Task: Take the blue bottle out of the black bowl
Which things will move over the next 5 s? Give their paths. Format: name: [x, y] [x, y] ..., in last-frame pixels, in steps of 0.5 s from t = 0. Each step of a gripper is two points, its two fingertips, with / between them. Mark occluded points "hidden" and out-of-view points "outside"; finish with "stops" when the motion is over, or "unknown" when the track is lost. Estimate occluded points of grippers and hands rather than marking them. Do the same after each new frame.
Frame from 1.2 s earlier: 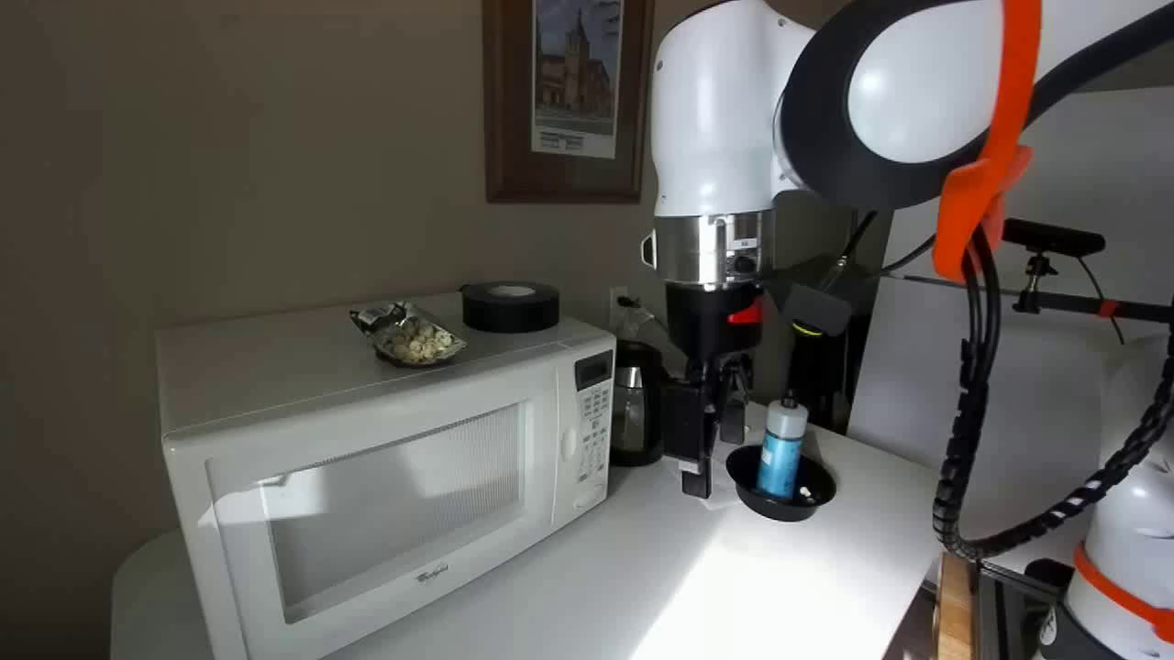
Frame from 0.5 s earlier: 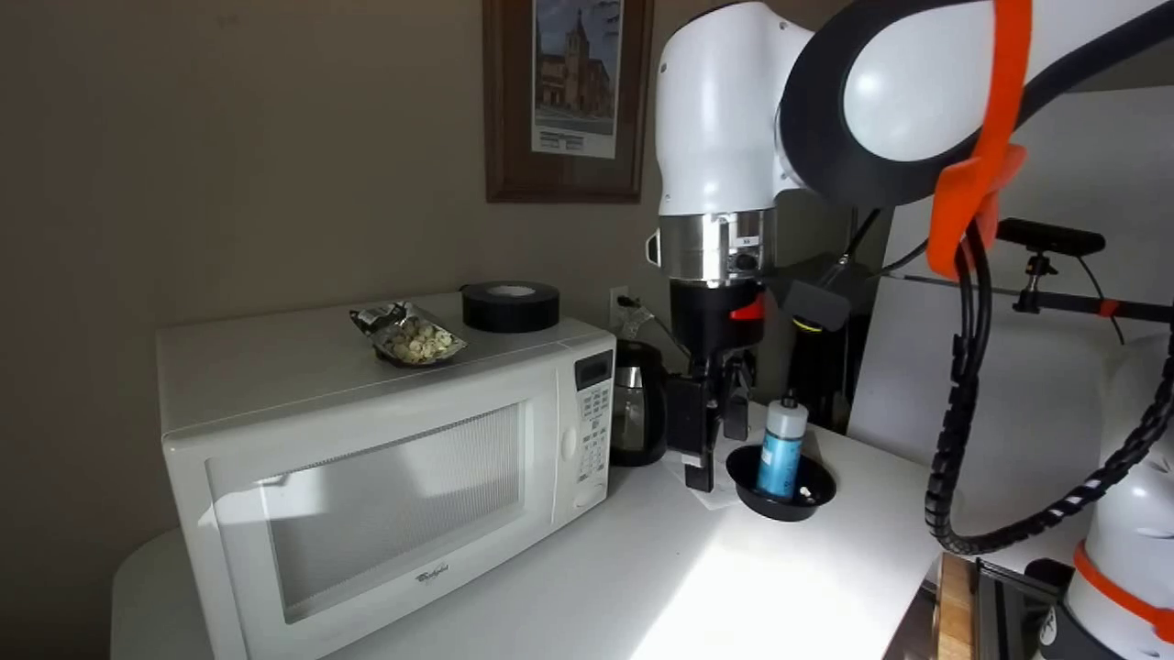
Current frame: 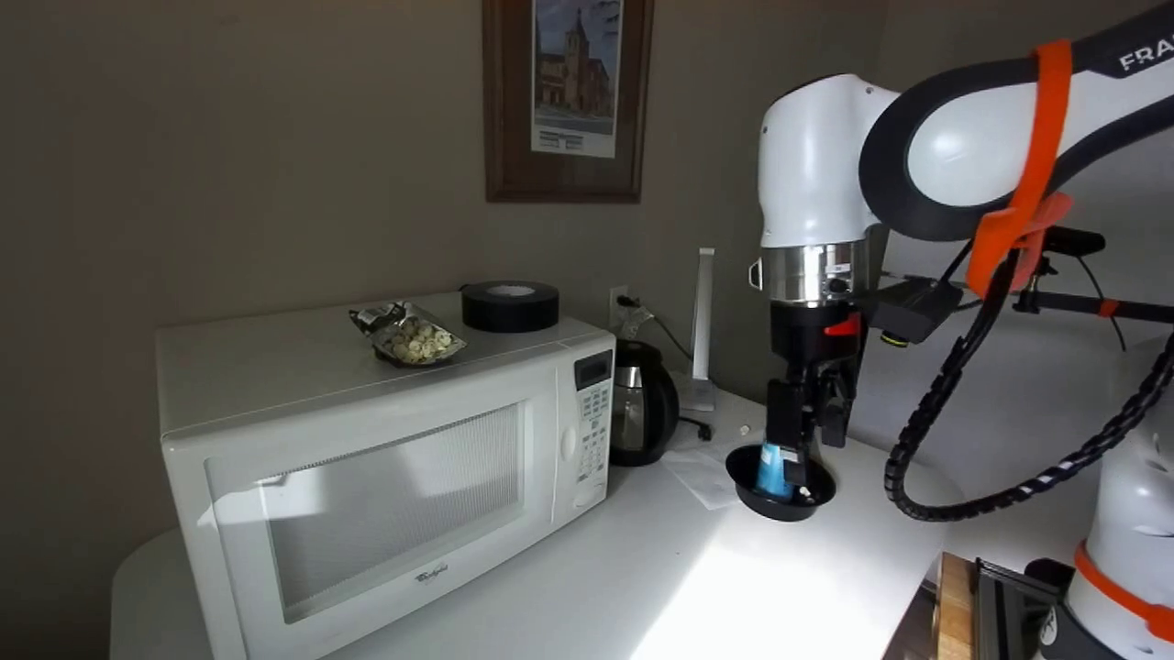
gripper: [828, 446]/[795, 482] [849, 419]/[810, 446] [848, 418]/[809, 445] [810, 334]/[764, 339] [783, 282]/[735, 279] [819, 302]/[773, 307] [830, 330]/[781, 332] [816, 354]/[765, 356] [805, 397]/[755, 399] [813, 407]/[763, 409] [811, 419]/[761, 423]

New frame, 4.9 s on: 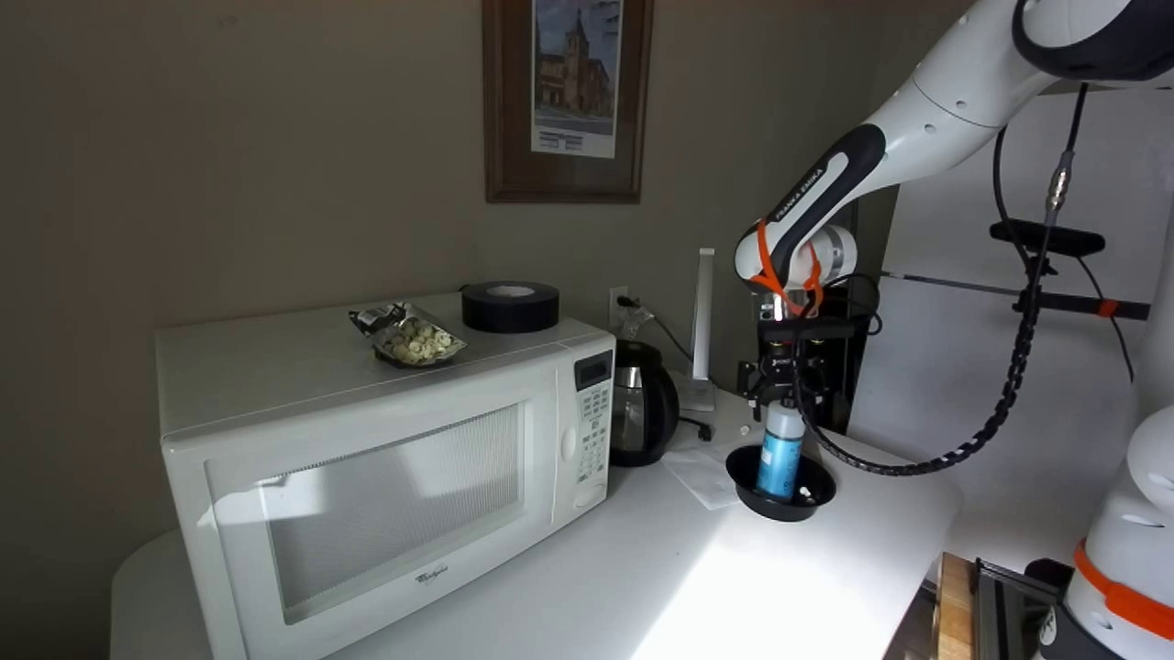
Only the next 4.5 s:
blue bottle: [781, 449] [781, 449] [785, 417] [782, 432] [778, 454] [768, 453] [723, 466] [715, 473] [714, 478] [712, 484]
gripper: [811, 419]/[761, 422] [803, 424]/[768, 427] [808, 394]/[773, 396] [805, 379]/[775, 383] [790, 413]/[766, 426] [783, 414]/[759, 427] [739, 429]/[712, 439] [735, 448]/[704, 459] [749, 426]/[708, 441] [777, 370]/[747, 384]

